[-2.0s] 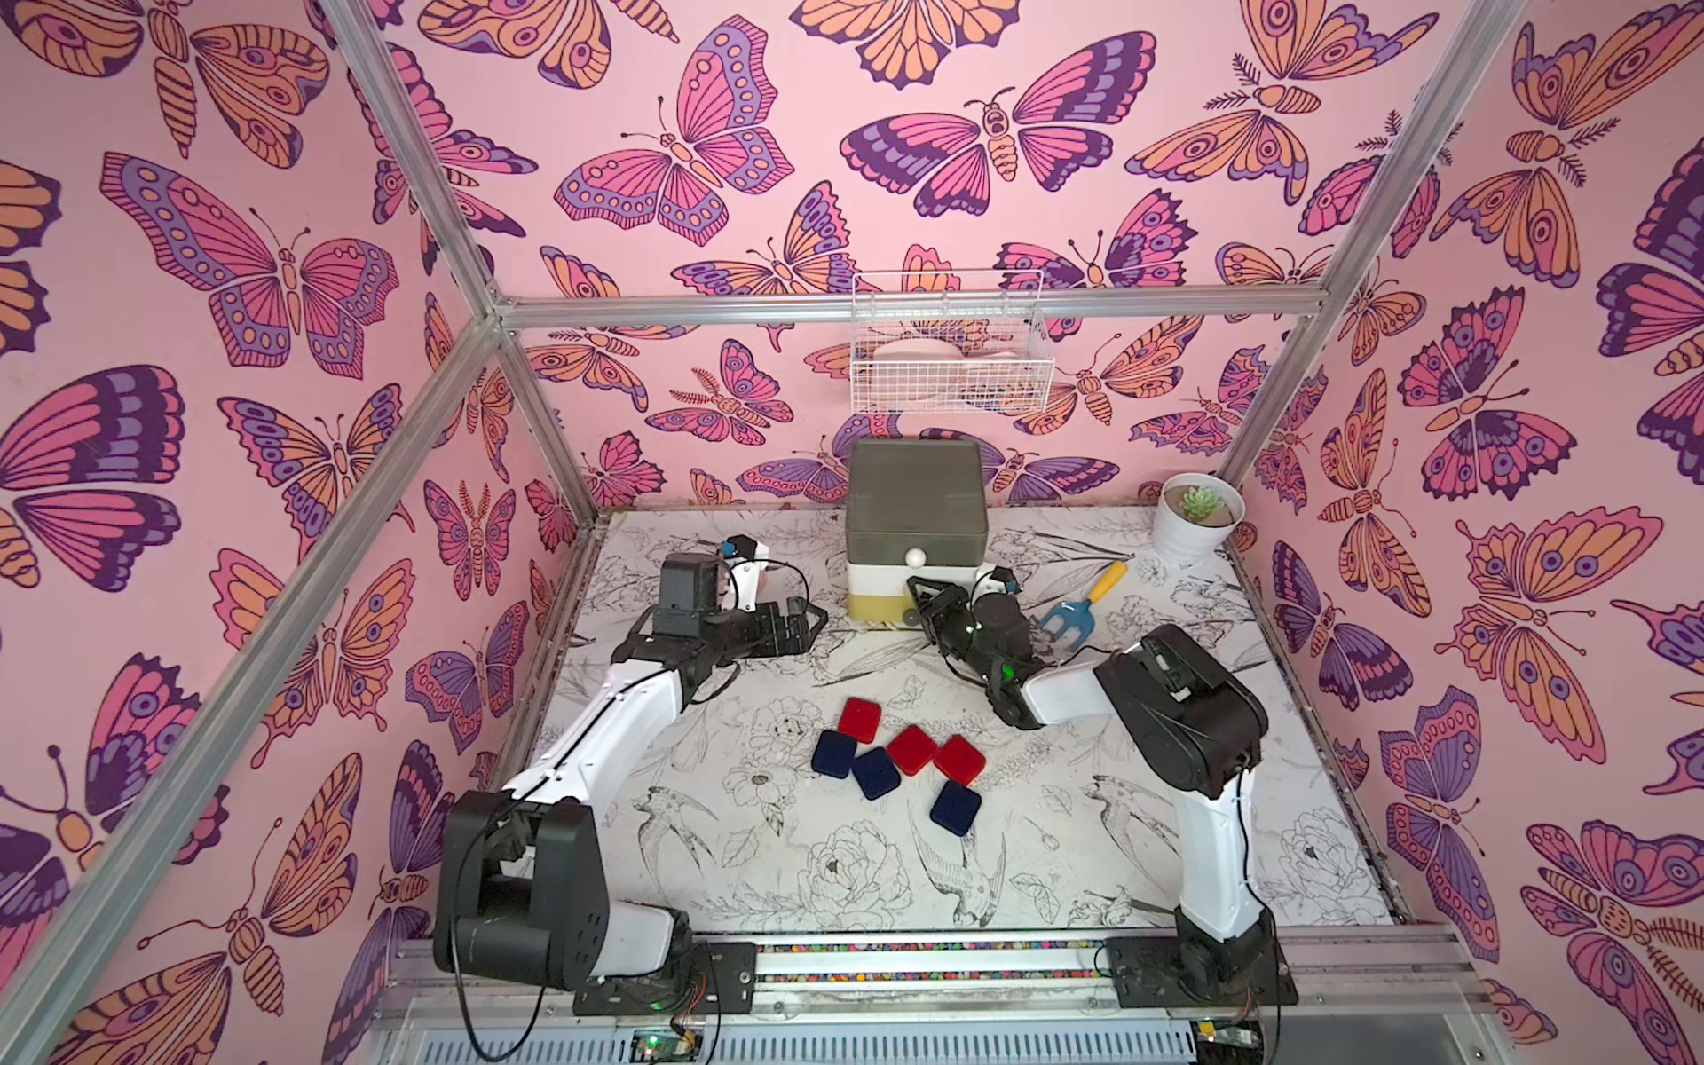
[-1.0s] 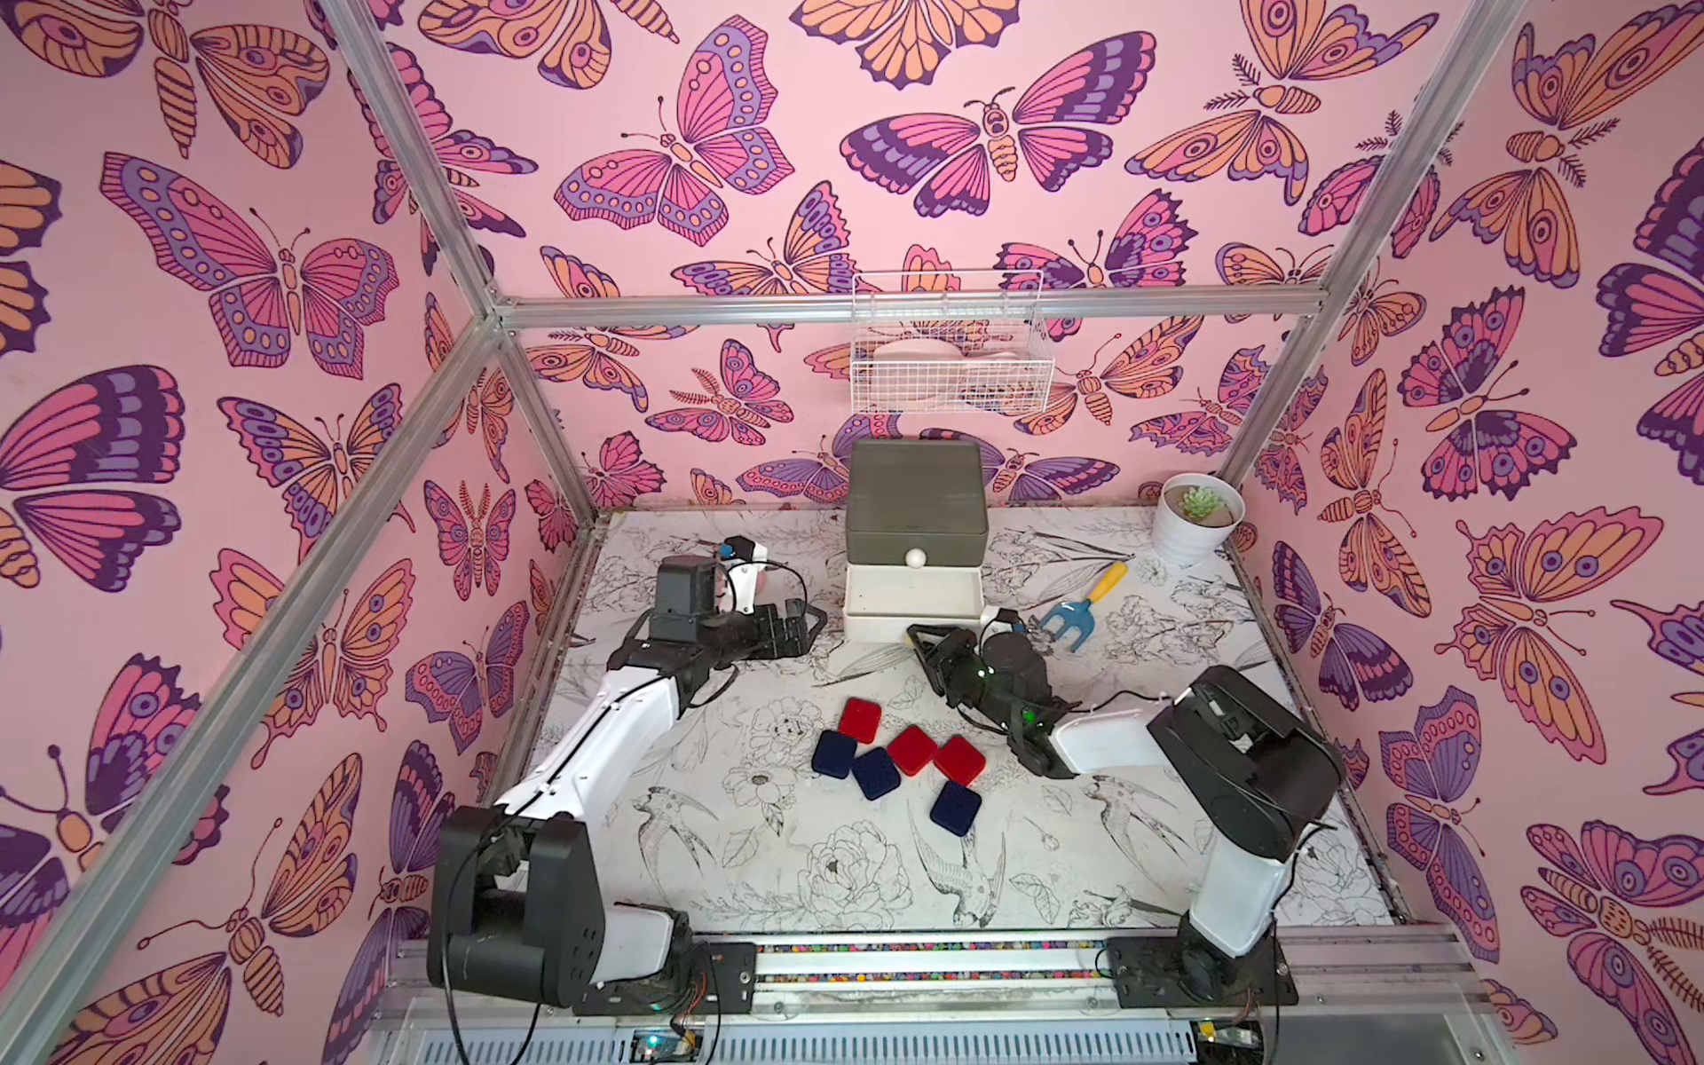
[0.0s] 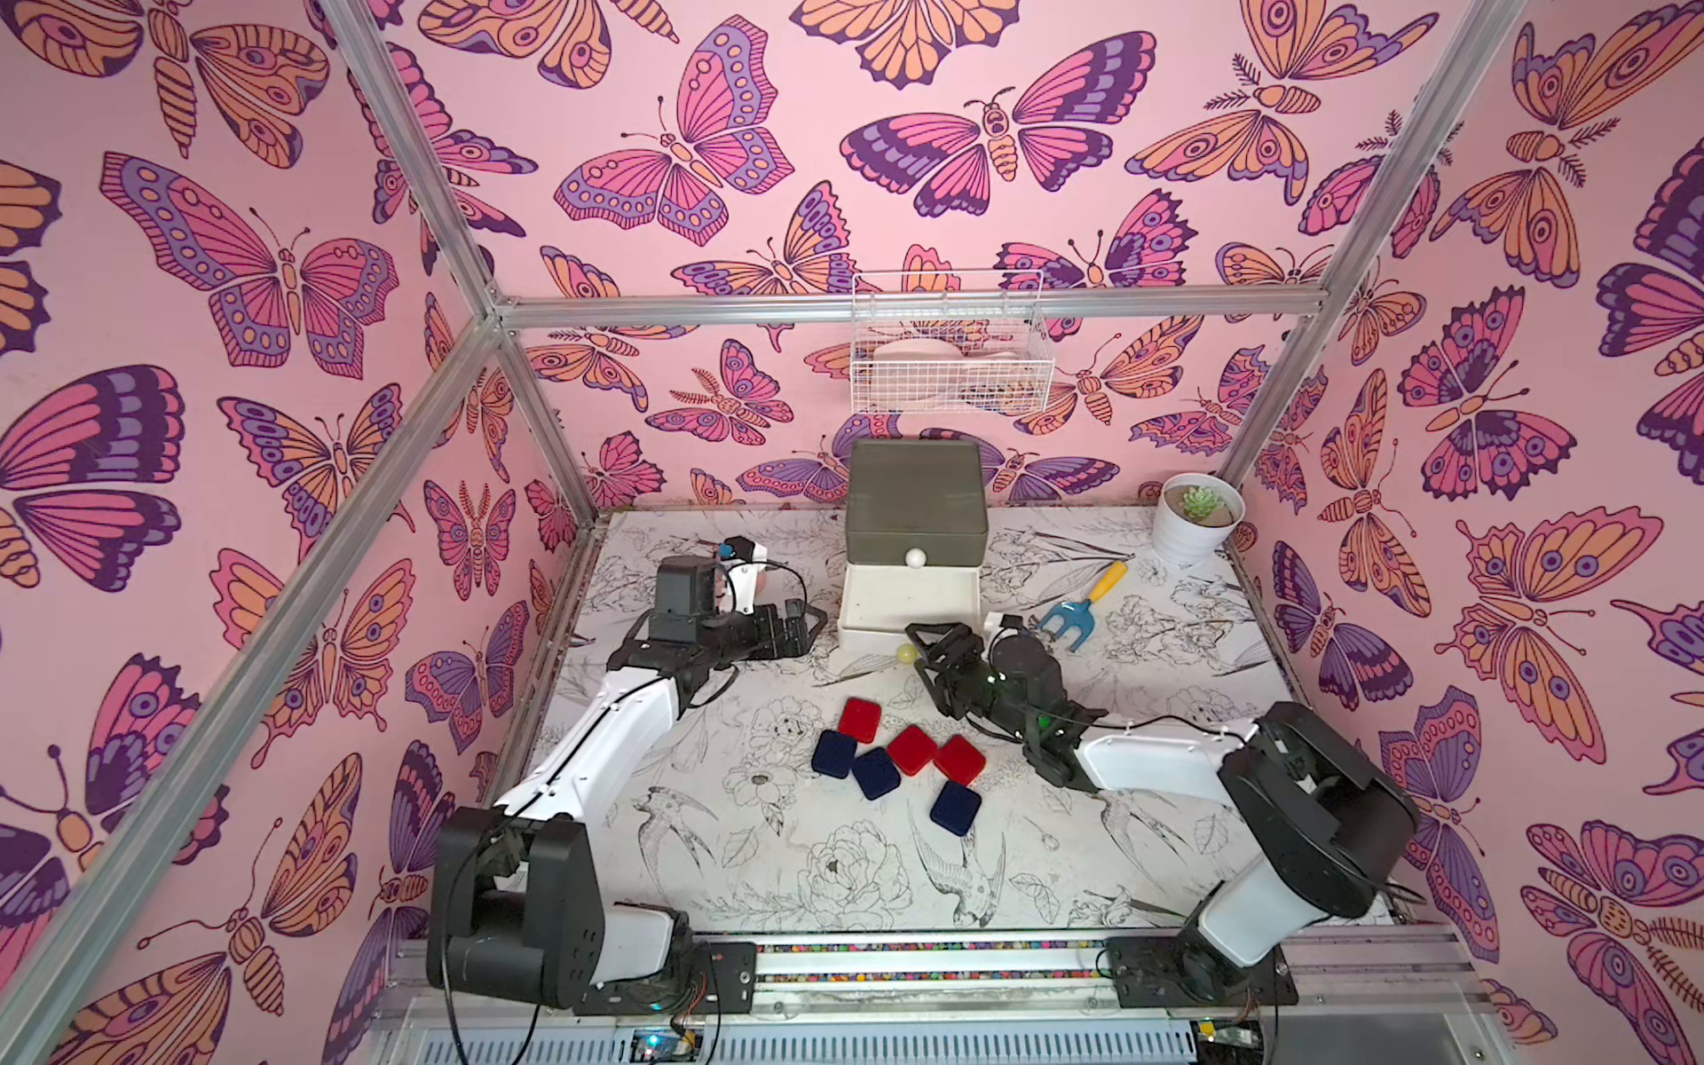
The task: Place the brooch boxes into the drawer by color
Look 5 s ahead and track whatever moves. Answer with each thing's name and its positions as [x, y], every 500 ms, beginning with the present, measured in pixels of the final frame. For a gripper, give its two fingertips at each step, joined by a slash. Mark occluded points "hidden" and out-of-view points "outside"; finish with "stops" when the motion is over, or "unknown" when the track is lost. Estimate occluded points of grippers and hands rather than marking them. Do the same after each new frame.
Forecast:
navy brooch box: [833, 753] [833, 753] [833, 753] [833, 754] [831, 755] [828, 756] [816, 757] [823, 707] [845, 602] [856, 602] [876, 607]
robot's left gripper: [773, 622]/[824, 618] [759, 662]/[815, 651] [773, 736]/[837, 733] [794, 741]/[856, 744] [796, 747]/[855, 752] [800, 746]/[851, 751] [799, 753]/[835, 757] [805, 687]/[843, 692] [835, 600]/[871, 604] [846, 598]/[881, 602] [867, 600]/[902, 605]
robot's right gripper: [908, 629]/[916, 663] [1005, 581]/[1030, 617] [1056, 557]/[1093, 594] [1067, 555]/[1102, 593] [1068, 558]/[1102, 597] [1068, 566]/[1102, 605] [1068, 567]/[1101, 607] [1056, 576]/[1090, 614] stops

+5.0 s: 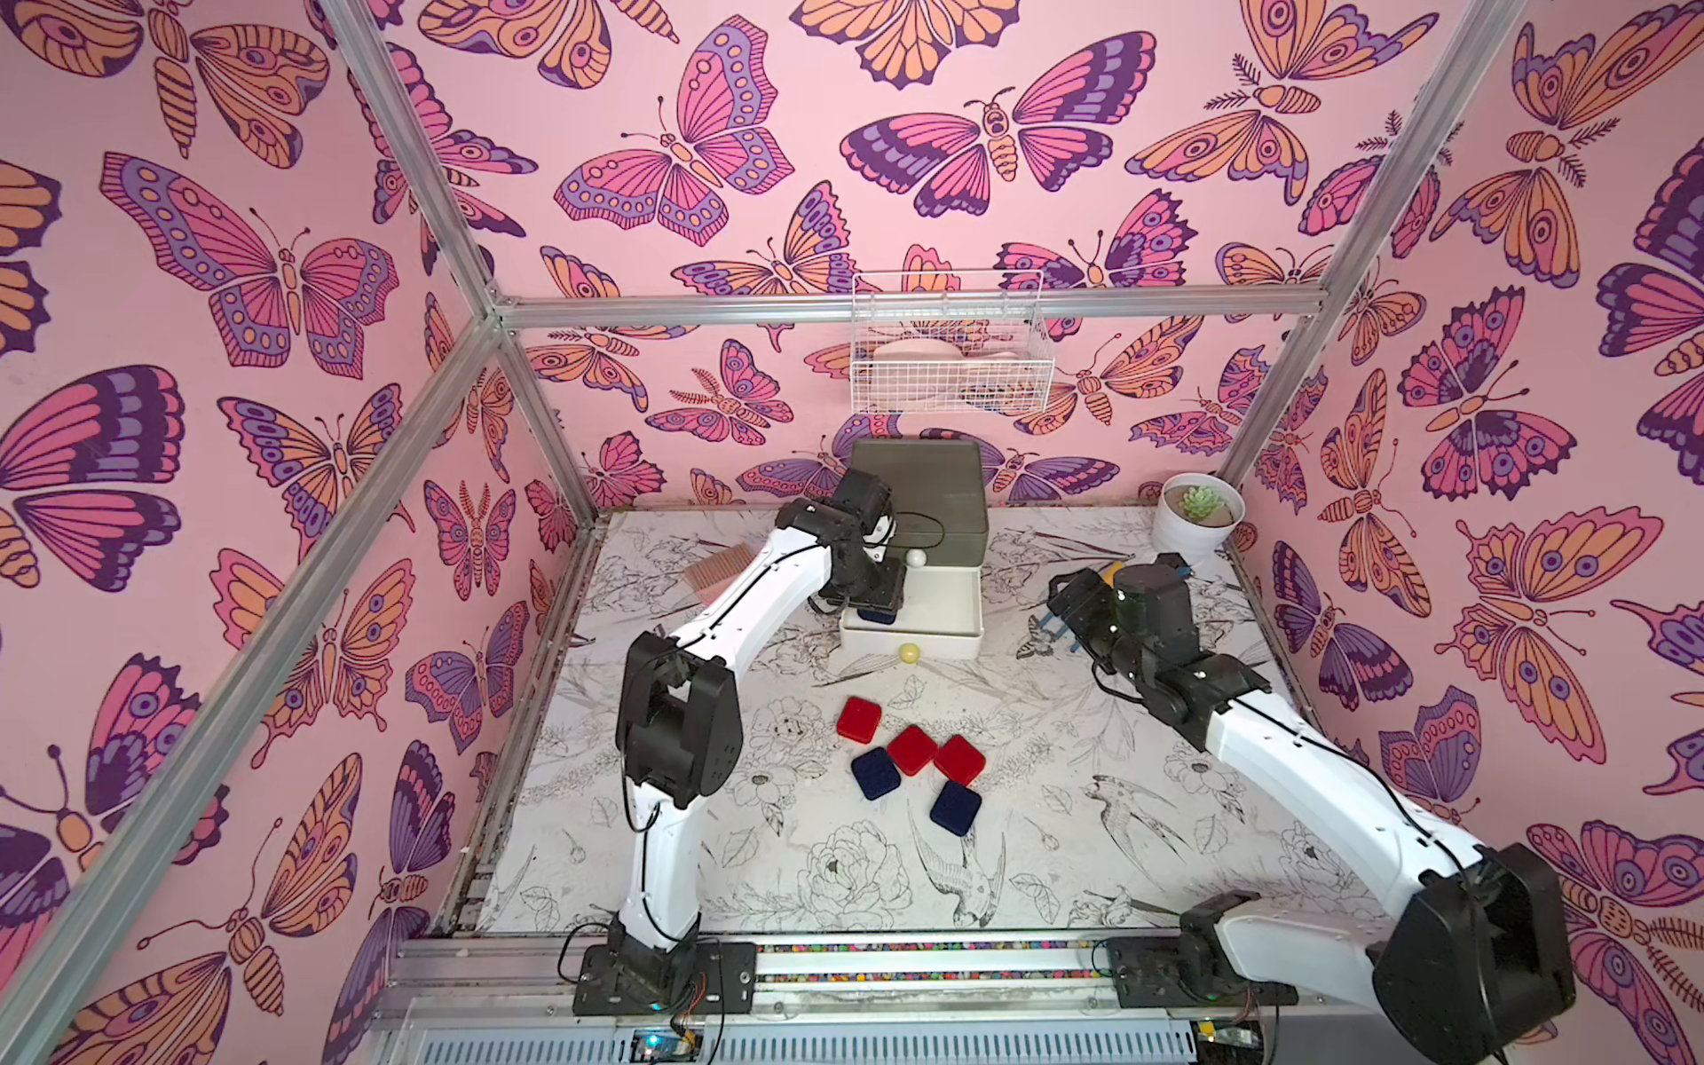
robot's left gripper: [867, 600]/[902, 605] [865, 597]/[903, 602] [860, 595]/[909, 602] [852, 566]/[907, 573] [802, 695]/[858, 709] [849, 737]/[899, 767] [855, 757]/[900, 789] [855, 760]/[893, 788] [853, 760]/[888, 784] [885, 613]/[927, 633] [907, 604]/[948, 617]
robot's right gripper: [1054, 581]/[1087, 621] [1056, 583]/[1090, 624] [1056, 583]/[1090, 624] [1020, 596]/[1065, 623] [1000, 650]/[1051, 667] [991, 646]/[1043, 661] [999, 641]/[1051, 658] stops

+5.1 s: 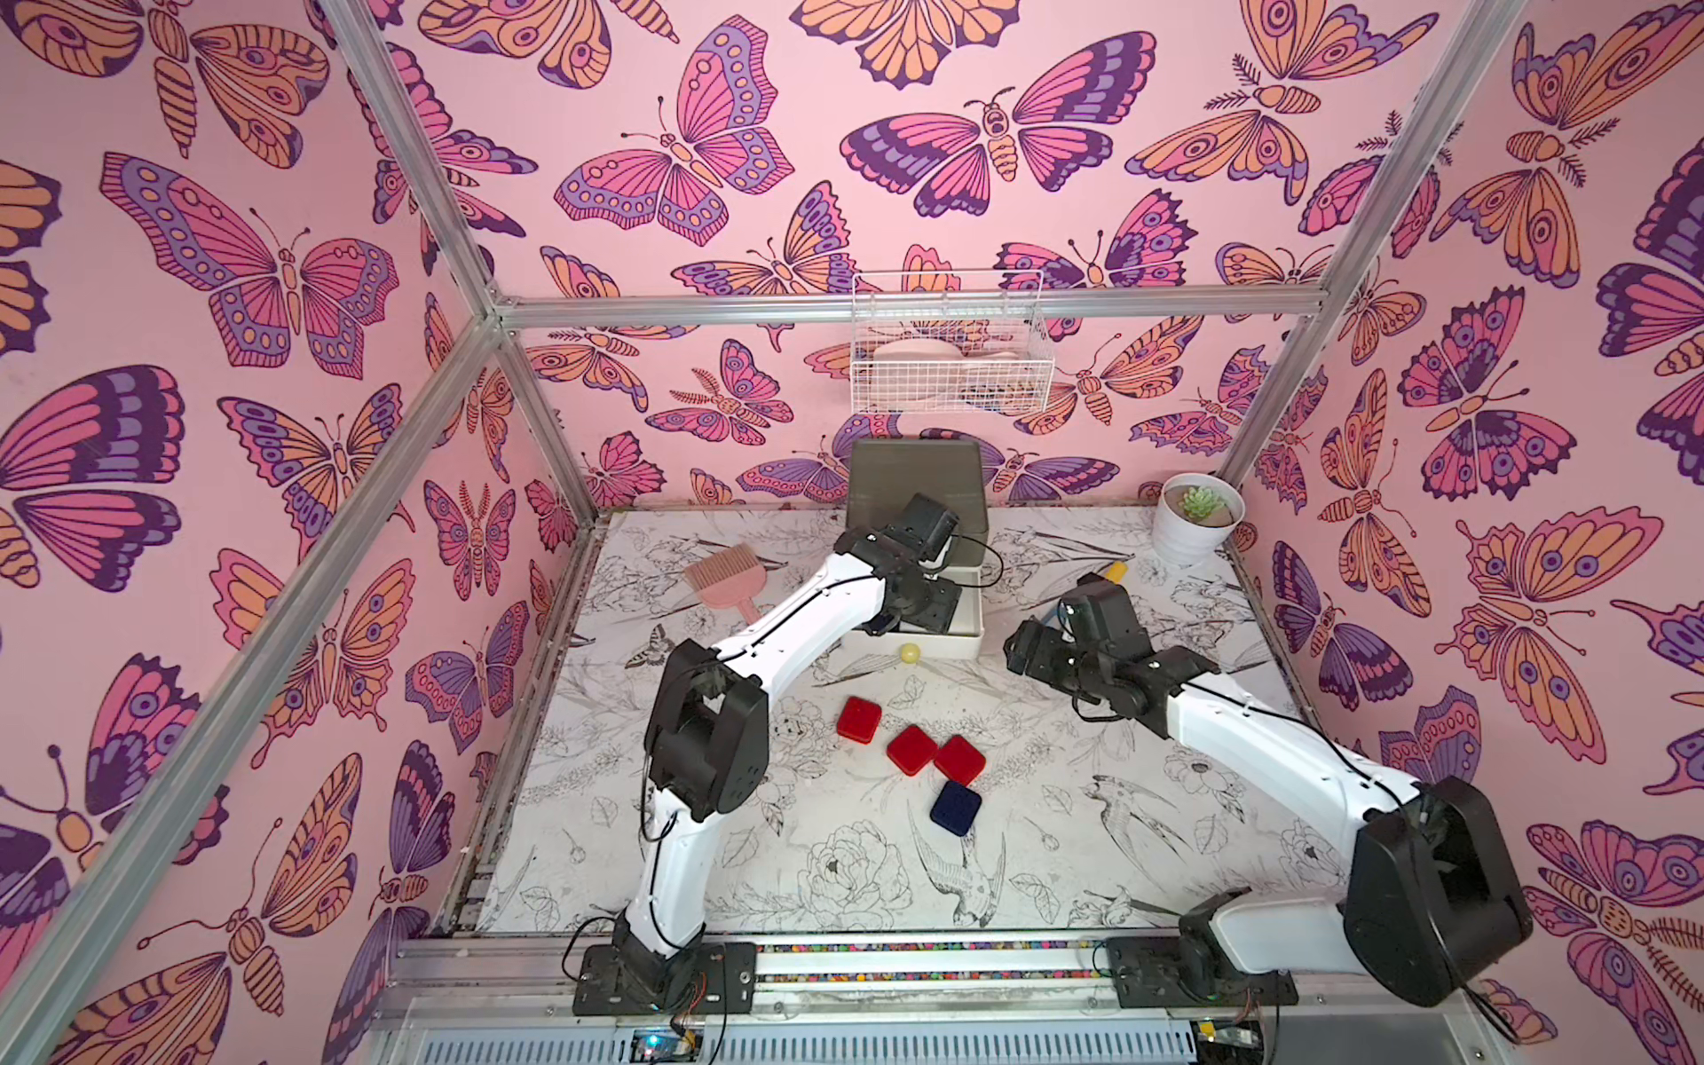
robot's left gripper: [907, 604]/[948, 616] [910, 607]/[956, 621] [905, 606]/[962, 623] [891, 601]/[952, 620] [906, 733]/[969, 757] [925, 762]/[987, 791] [928, 792]/[991, 824] [937, 806]/[986, 829] [940, 806]/[974, 822] [963, 680]/[1003, 692] [884, 586]/[921, 592]
robot's right gripper: [1006, 646]/[1057, 667] [1007, 645]/[1058, 667] [1007, 645]/[1057, 667] [1018, 635]/[1067, 659] [1038, 617]/[1085, 645] [1052, 558]/[1098, 585] [1066, 545]/[1113, 572] [1091, 547]/[1141, 574] [1098, 555]/[1149, 582] [1092, 580]/[1140, 607] [1091, 581]/[1134, 611]

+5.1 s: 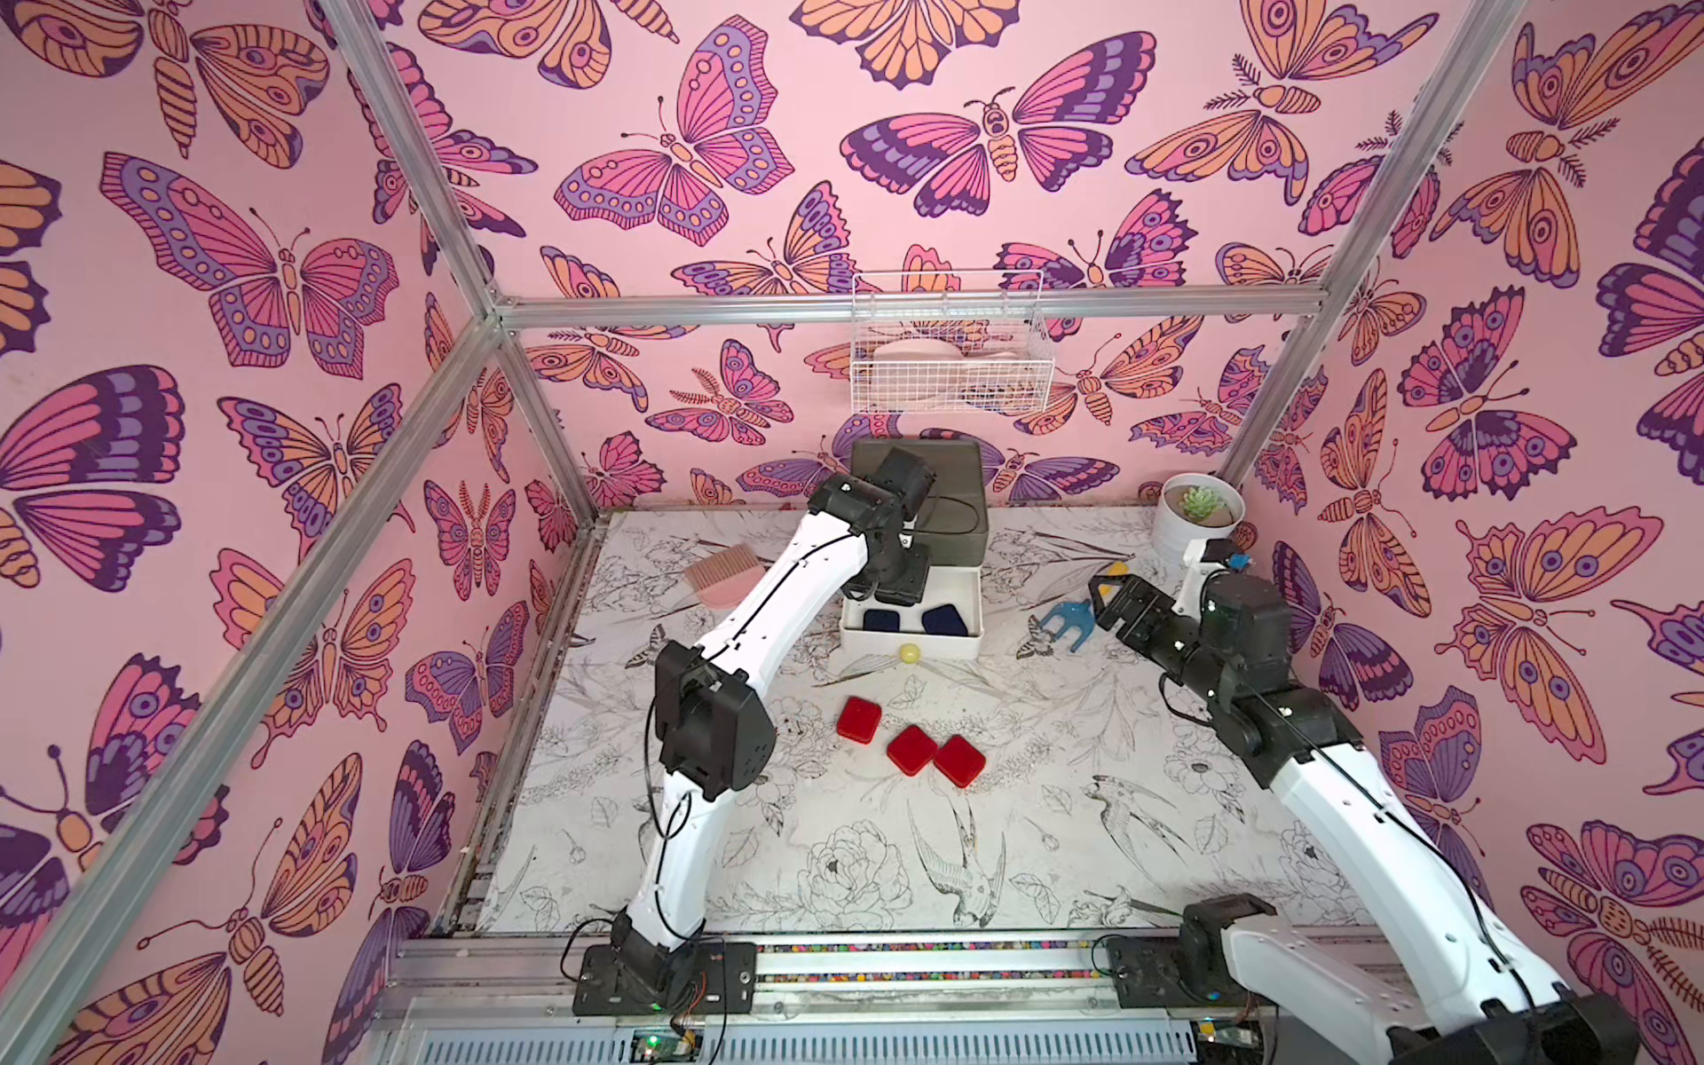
robot's left gripper: [882, 586]/[918, 593] [894, 592]/[929, 598] [893, 586]/[940, 594] [893, 560]/[946, 569] [770, 545]/[821, 535] [769, 580]/[815, 567] [770, 594]/[816, 581] [772, 603]/[817, 589] [772, 612]/[817, 598] stops
robot's right gripper: [1093, 581]/[1137, 610] [1103, 588]/[1148, 619] [1101, 594]/[1147, 625] [1000, 615]/[1050, 627] [909, 603]/[933, 619] [894, 596]/[924, 611] [903, 642]/[934, 658] [902, 656]/[929, 673] [898, 644]/[920, 658] [903, 646]/[919, 656] [914, 626]/[927, 634]

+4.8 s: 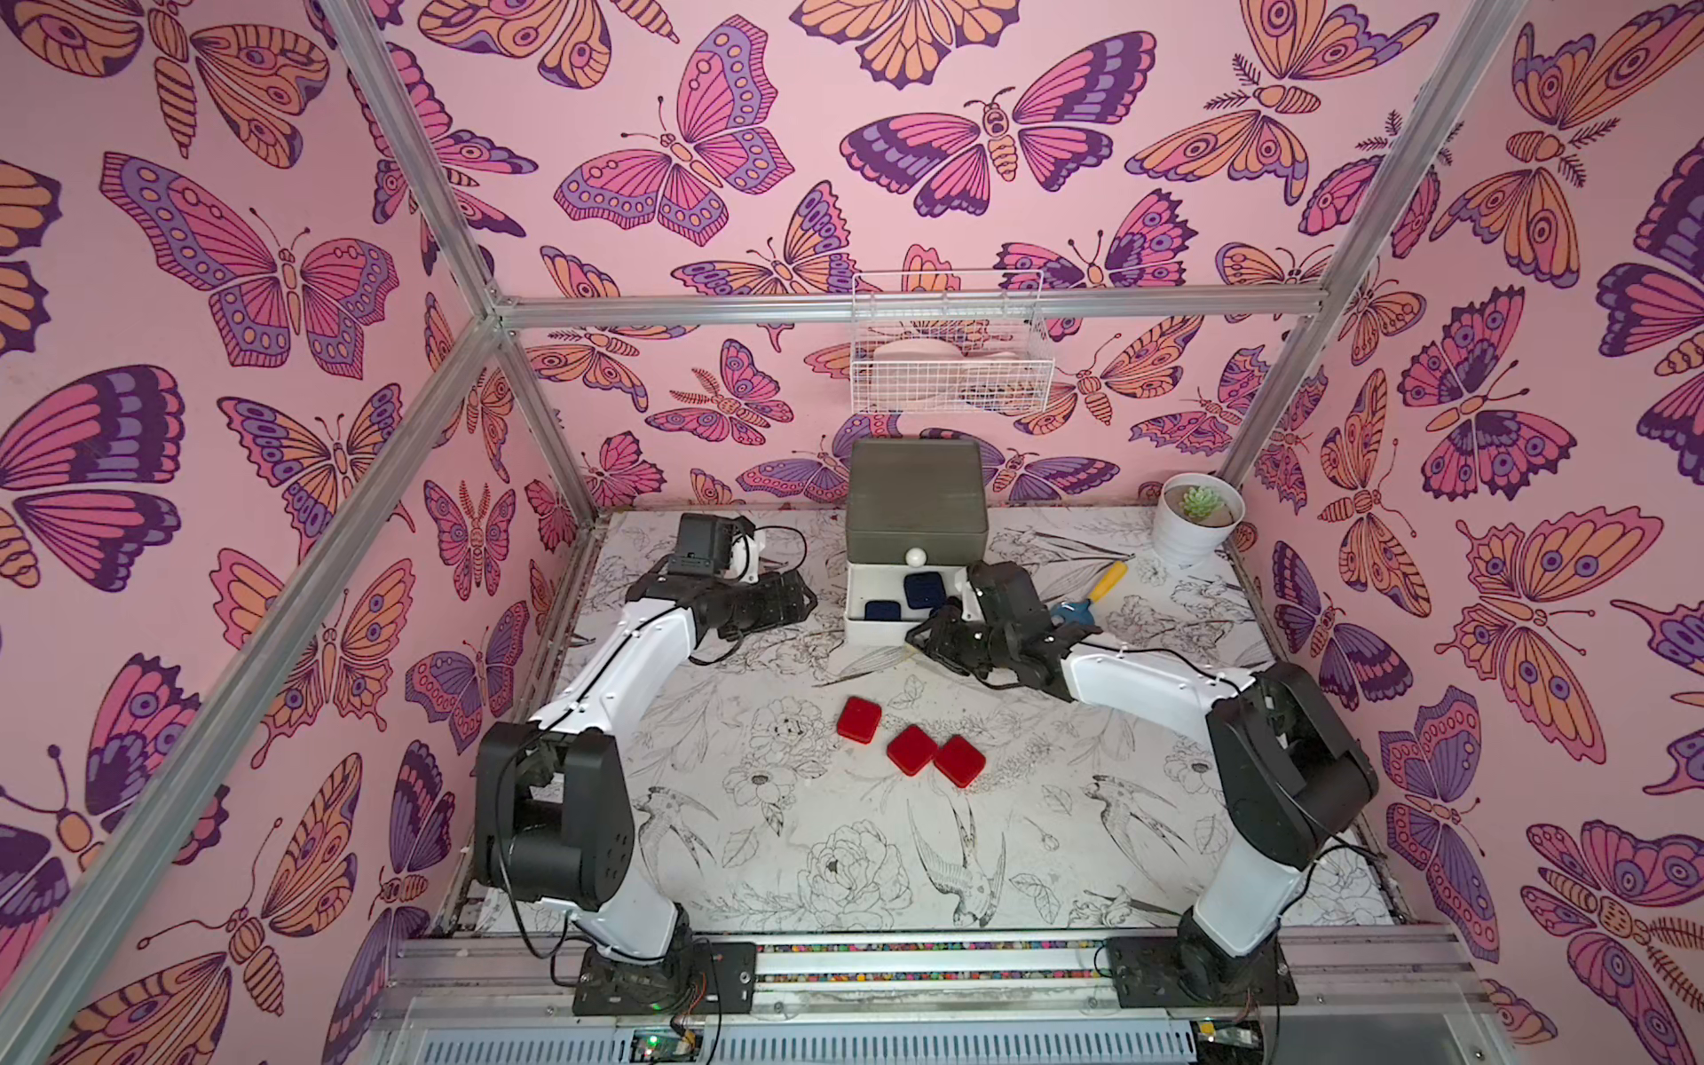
white drawer with yellow knob: [913, 602] [916, 583] [916, 583] [916, 583] [916, 572] [919, 559] stops
navy brooch box: [884, 615] [884, 591] [884, 591] [884, 591] [884, 575] hidden hidden hidden hidden hidden hidden
navy brooch box: [950, 618] [950, 591] [950, 591] [950, 591] [950, 578] hidden hidden hidden hidden hidden hidden
robot's right gripper: [909, 637]/[922, 645] [911, 609]/[927, 619] [941, 595]/[960, 608] [972, 614]/[974, 615] [962, 597]/[963, 598] [951, 584]/[963, 594] [941, 614]/[955, 634] [916, 608]/[928, 629] [915, 605]/[926, 627] [912, 606]/[923, 628] [905, 599]/[913, 621]

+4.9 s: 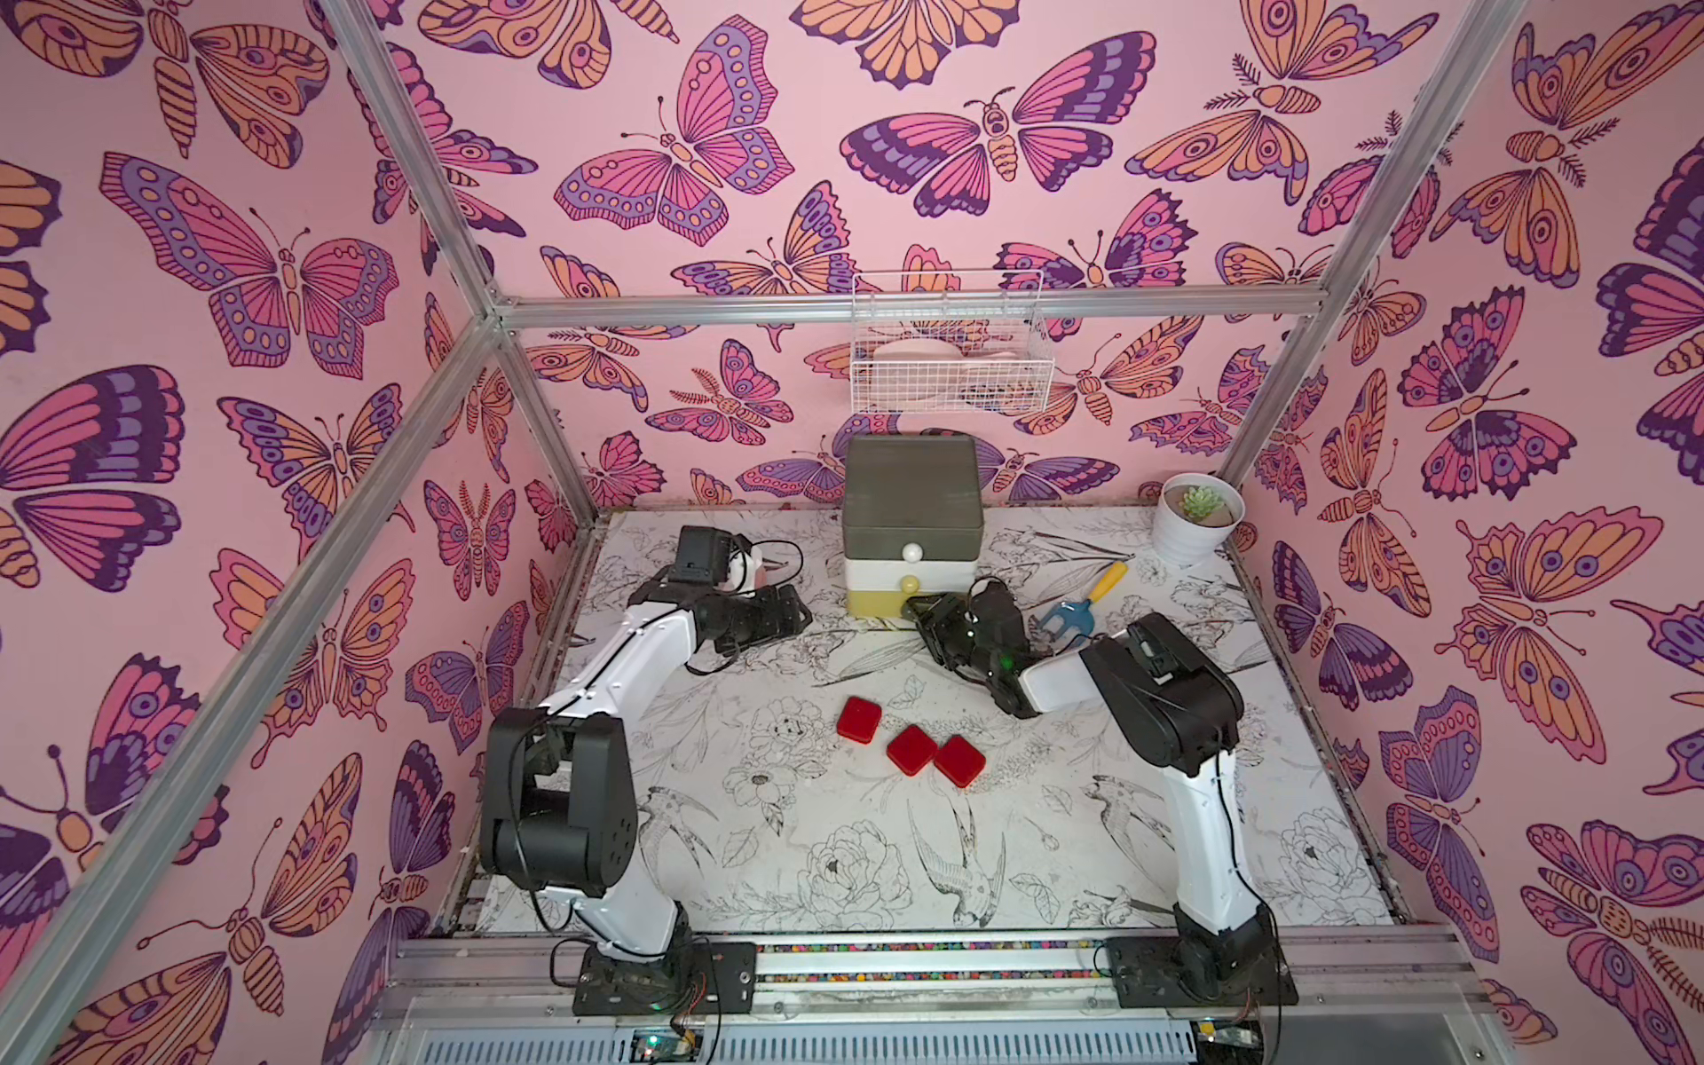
yellow drawer with gray knob: [911, 583] [911, 583] [911, 583] [911, 583] [911, 583] [911, 583] [911, 592] [913, 613] stops
robot's left gripper: [766, 633]/[811, 618] [766, 633]/[810, 618] [766, 635]/[810, 620] [766, 636]/[810, 620] [766, 635]/[810, 621] [764, 635]/[809, 620] [762, 635]/[807, 620] [764, 635]/[808, 620] [764, 635]/[809, 620] [763, 644]/[808, 628] [800, 694]/[850, 689]
robot's right gripper: [907, 601]/[916, 623] [914, 605]/[916, 628] [912, 608]/[912, 632] [905, 601]/[905, 625] [900, 601]/[900, 625] [899, 603]/[899, 620] [902, 612]/[902, 625] [907, 644]/[906, 658] [907, 660]/[905, 674] [901, 628]/[902, 656] [961, 560]/[988, 590]

